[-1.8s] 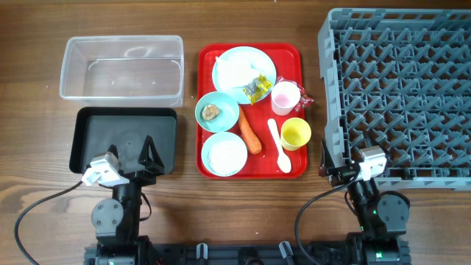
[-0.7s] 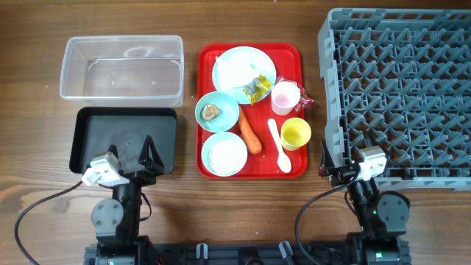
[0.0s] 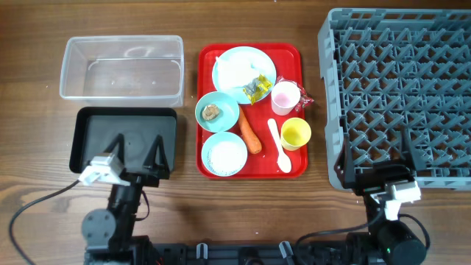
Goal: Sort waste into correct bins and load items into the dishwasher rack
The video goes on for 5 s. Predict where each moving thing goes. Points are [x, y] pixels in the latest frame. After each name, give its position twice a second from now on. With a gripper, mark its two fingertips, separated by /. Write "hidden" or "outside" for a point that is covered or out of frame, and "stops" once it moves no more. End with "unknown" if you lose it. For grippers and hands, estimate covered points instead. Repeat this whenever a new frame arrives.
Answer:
green bowl: [217, 112] [217, 112] [217, 112] [217, 112] [214, 111] [186, 119] [158, 127] [150, 118] [148, 111] [147, 112] [153, 103]
robot's left gripper: [123, 134]/[158, 135] [138, 68]/[179, 75] [210, 75]/[242, 83] [225, 113]/[240, 116] [235, 114]/[235, 114] [187, 111]/[187, 111] [149, 116]/[149, 116] [140, 108]/[140, 108] [138, 102]/[138, 102] [137, 101]/[137, 101] [126, 100]/[126, 100]
robot's right gripper: [347, 136]/[400, 127] [367, 107]/[438, 86] [290, 74]/[311, 49] [337, 83]/[371, 79] [338, 84]/[369, 81] stops

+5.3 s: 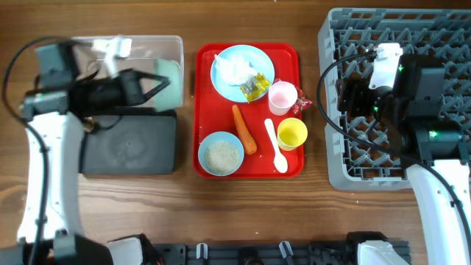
green bowl: [167, 85] [185, 95] [203, 105] [214, 110] [214, 109] [214, 107] stops
blue bowl: [221, 154] [221, 154] [221, 154] [204, 150] [162, 141] [128, 133] [127, 126] [127, 120] [156, 117] hidden hidden
white rice: [222, 157] [222, 157] [222, 157] [205, 153] [162, 144] [128, 137] [128, 143] [128, 149] [128, 149] stops
robot's left gripper: [165, 81]/[165, 81] [228, 98]/[228, 98] [217, 111]/[240, 117] [237, 160]/[250, 169] [237, 153]/[237, 153] [146, 127]/[146, 127] [129, 120]/[129, 120] [124, 114]/[124, 114] [150, 103]/[150, 103] [235, 159]/[235, 159] [250, 105]/[281, 121]

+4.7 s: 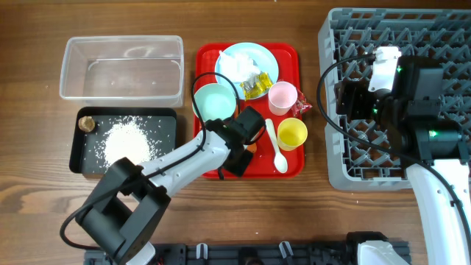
carrot: [244, 132] [245, 132] [245, 132] [248, 133] [230, 131] [176, 122] [149, 142] [144, 149] stops
yellow foil wrapper: [256, 85] [256, 85] [256, 85] [256, 85] [256, 86] [254, 87] [254, 87] [254, 87] [254, 87] [252, 85] [190, 77]
robot's left gripper: [227, 157]/[240, 165] [246, 115]/[273, 122] [235, 128]/[260, 128] [242, 129]/[261, 129] [248, 136]/[259, 136] [185, 109]/[193, 107] [135, 152]/[143, 147] [134, 113]/[156, 99] [236, 59]/[266, 70] [248, 74]/[254, 76] [212, 35]/[212, 35]

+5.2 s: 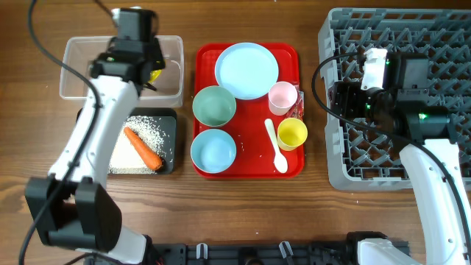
green bowl: [214, 106] [214, 106] [214, 106] [218, 108] [230, 99] [372, 24] [381, 26] [365, 43] [354, 58] stops
yellow foil wrapper: [149, 73] [134, 82] [128, 85] stops
robot's left gripper: [143, 52]/[145, 52] [204, 53]/[234, 55] [205, 95]/[229, 96] [99, 93]/[128, 76] [103, 102]/[131, 85] [106, 103]/[133, 88] [107, 99]/[132, 84] stops
robot's right gripper: [330, 92]/[363, 91] [330, 92]/[363, 92] [286, 83]/[311, 80] [227, 107]/[241, 107] [238, 106]/[238, 106] [412, 10]/[412, 10] [388, 19]/[388, 19] [364, 37]/[387, 15] [339, 15]/[366, 4] [249, 36]/[278, 27] [211, 121]/[244, 106]

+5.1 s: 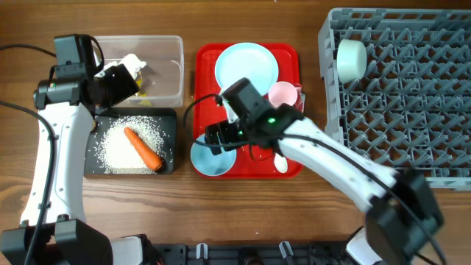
blue bowl: [213, 154] [233, 122] [347, 107] [413, 111] [411, 111] [413, 106] [432, 95] hidden [403, 18] [399, 30] [394, 45]
robot's right gripper: [207, 140]/[238, 129] [228, 145]/[228, 145] [422, 75]/[423, 75] [387, 87]/[428, 90] [425, 125]/[433, 137] [426, 123]/[426, 123] [432, 124]/[432, 124] outside [426, 22]/[426, 22] [428, 21]/[429, 21] [388, 29]/[416, 21]

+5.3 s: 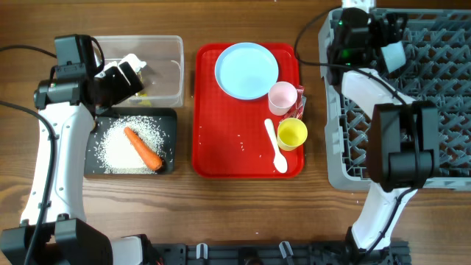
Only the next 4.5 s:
pink cup: [283, 98] [283, 98] [283, 98] [283, 98] [283, 98] [282, 97] [261, 70] [251, 65] [253, 67] [256, 66]
robot's left gripper: [104, 101]/[137, 81] [104, 101]/[137, 81] [104, 101]/[137, 81] [103, 95]/[136, 75] [241, 81]/[272, 84] [260, 92]/[275, 93] [262, 80]/[262, 80] [238, 64]/[238, 64] [240, 65]/[240, 65] [245, 63]/[245, 63]
robot's right gripper: [377, 21]/[406, 15] [287, 48]/[327, 37] [259, 63]/[283, 61] [278, 82]/[309, 79] [365, 63]/[397, 73] [366, 67]/[398, 77] [363, 67]/[394, 76] [286, 82]/[291, 64] [276, 81]/[271, 57] [259, 84]/[255, 68]

